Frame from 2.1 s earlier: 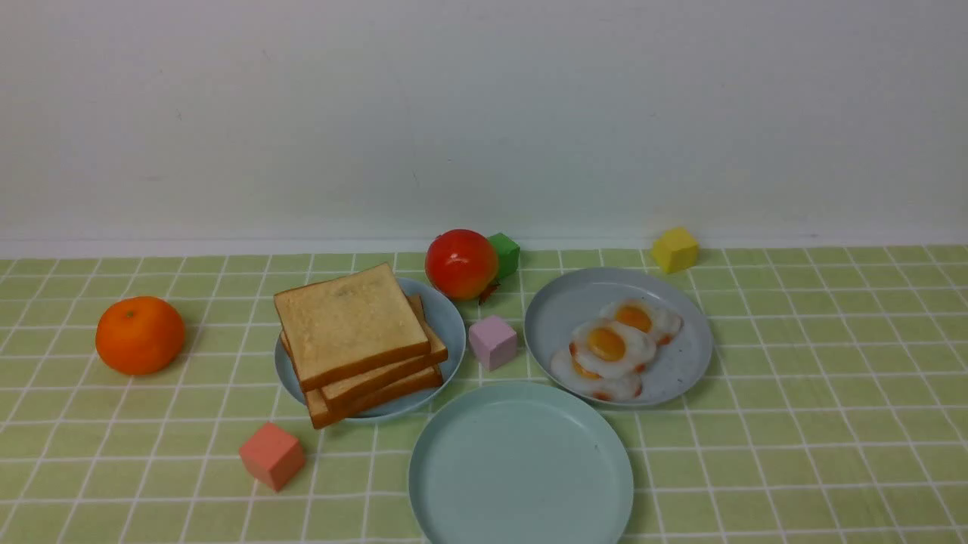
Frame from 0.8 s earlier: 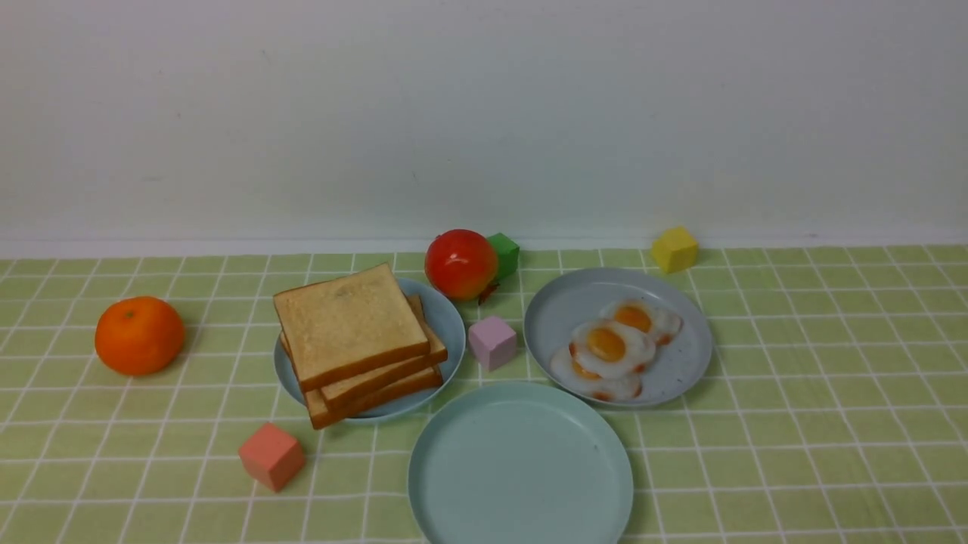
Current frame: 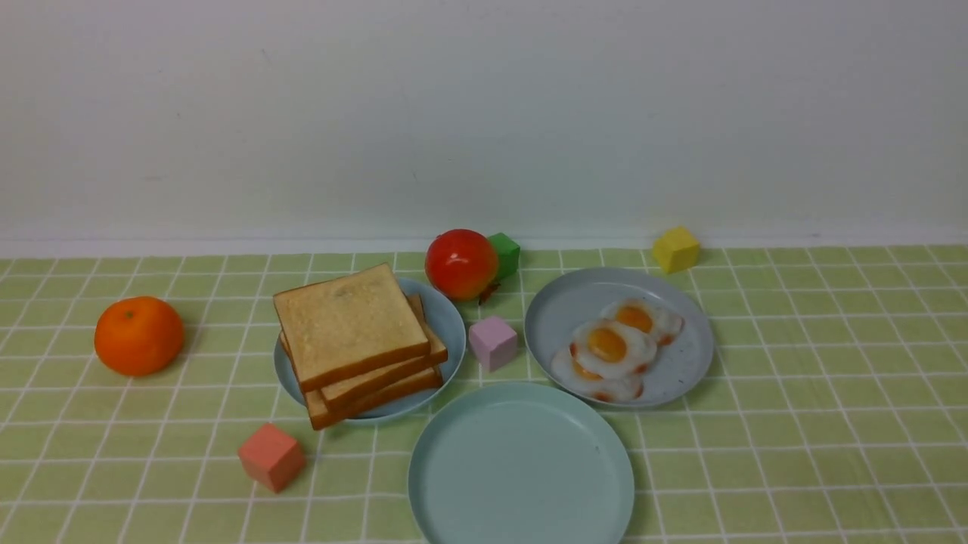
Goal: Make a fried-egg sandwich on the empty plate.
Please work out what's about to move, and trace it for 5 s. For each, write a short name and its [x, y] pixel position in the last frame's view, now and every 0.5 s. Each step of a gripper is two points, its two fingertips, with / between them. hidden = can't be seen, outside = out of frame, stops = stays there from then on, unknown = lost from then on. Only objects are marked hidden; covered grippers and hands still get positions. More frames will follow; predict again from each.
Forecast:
toast slice: [351, 326] [351, 326] [351, 326] [351, 326] [351, 326] [359, 324] [449, 393] [515, 465] [513, 479] stops
robot's left gripper: outside outside [130, 329]/[163, 309] [259, 330]/[286, 314] [282, 343]/[306, 327] [290, 338]/[292, 337] [412, 372]/[415, 371] [451, 453]/[471, 448] [421, 320]/[487, 321] [474, 376]/[474, 376] [472, 382]/[472, 382]
robot's right gripper: outside outside outside [898, 323]/[937, 323] [878, 332]/[915, 333] [872, 334]/[909, 336] [872, 332]/[908, 334] [869, 313]/[904, 316] [722, 305]/[763, 318] [665, 309]/[694, 332] [634, 335]/[667, 367]

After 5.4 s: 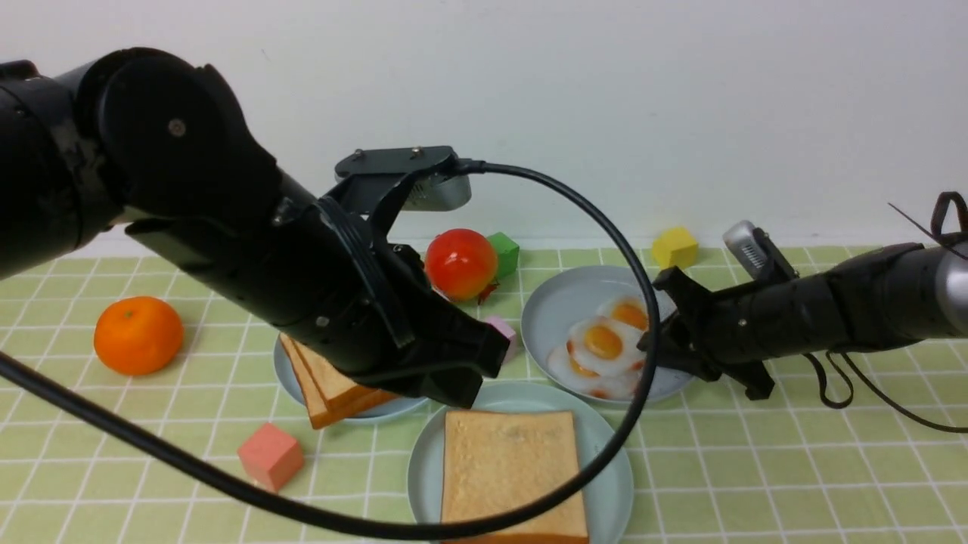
fried egg: [610, 345] [610, 345] [610, 345] [610, 345] [610, 344] [613, 334] [616, 325] [585, 352] [517, 451] [513, 458] [513, 458]
robot's left gripper: [469, 391]/[469, 391] [324, 361]/[325, 361] [152, 420]/[152, 420] [350, 431]/[350, 431] [362, 436]/[364, 437] [347, 449]/[350, 450] [311, 446]/[315, 448] [166, 407]/[173, 409] [179, 402]/[188, 404] [287, 376]/[288, 376] [283, 359]/[286, 357]
robot's right gripper: [639, 343]/[654, 359] [654, 318]/[654, 318] [663, 284]/[668, 288] [662, 332]/[702, 365] [630, 325]/[659, 357] [630, 337]/[644, 354] [653, 346]/[657, 350] [595, 377]/[600, 380] [548, 432]/[574, 434] [610, 276]/[675, 247] [687, 403]/[688, 402]

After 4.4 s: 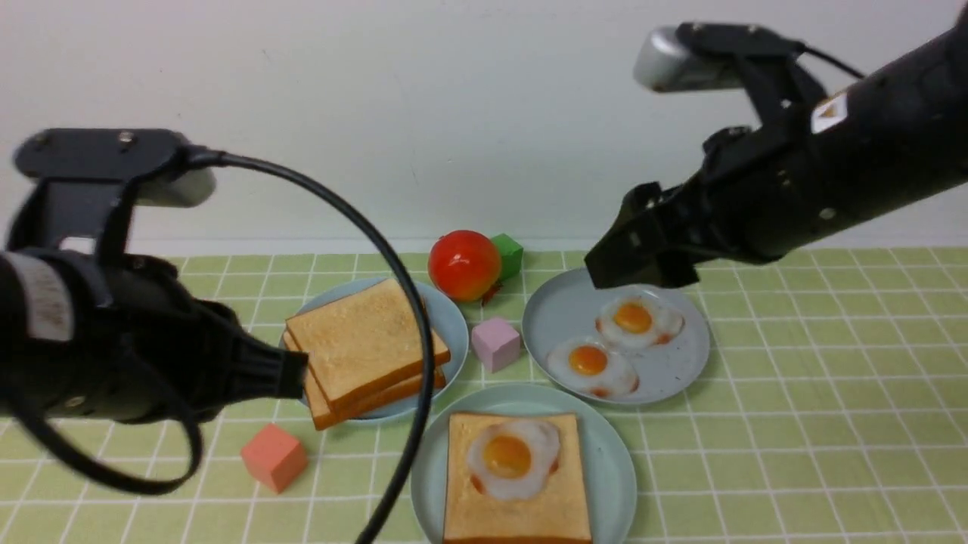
toast slice: [368, 343] [368, 343] [368, 343] [374, 338] [378, 340] [411, 325] [482, 413] [509, 451] stops
robot's left gripper: [258, 367]/[261, 367] [279, 354]/[280, 354] [292, 355]/[311, 343] [303, 363]/[323, 351] [321, 355]/[321, 355] [349, 318]/[349, 318] [448, 420]/[448, 420] [421, 450]/[447, 439] [272, 384]/[331, 377] [106, 511]/[106, 511] [76, 506]/[76, 506]
robot's right gripper: [597, 274]/[663, 253] [672, 414]/[681, 402] [715, 427]/[715, 427] [716, 430]/[717, 429] [718, 434]/[719, 432] [713, 435]/[714, 432] [704, 419]/[707, 415] [725, 403]/[732, 398] [840, 401]/[849, 395] [930, 492]/[940, 479] [900, 526]/[912, 510]

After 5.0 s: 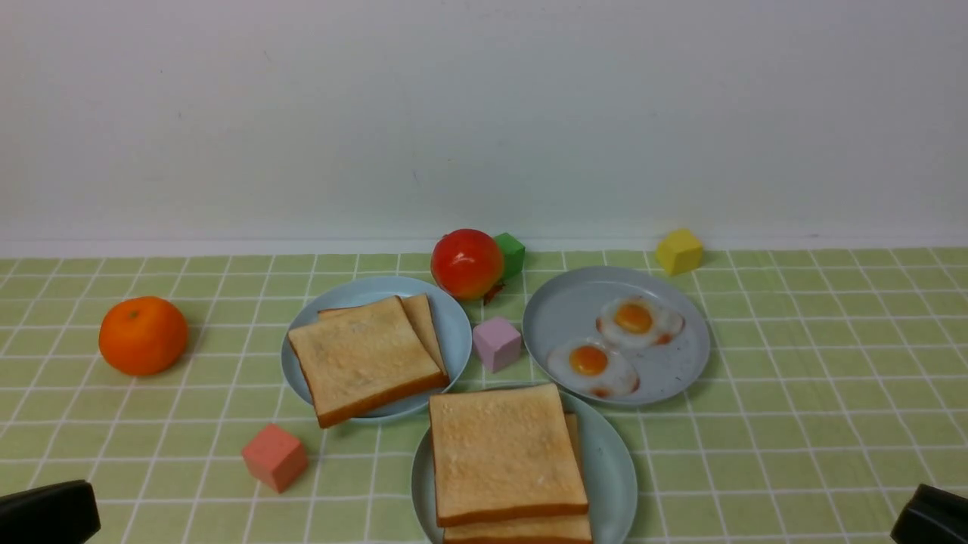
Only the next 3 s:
robot's left gripper: [76, 506]/[76, 506] outside outside stops
robot's right gripper: [900, 526]/[912, 510] [898, 529]/[913, 511] [897, 533]/[912, 513] [895, 535]/[913, 512] outside outside outside

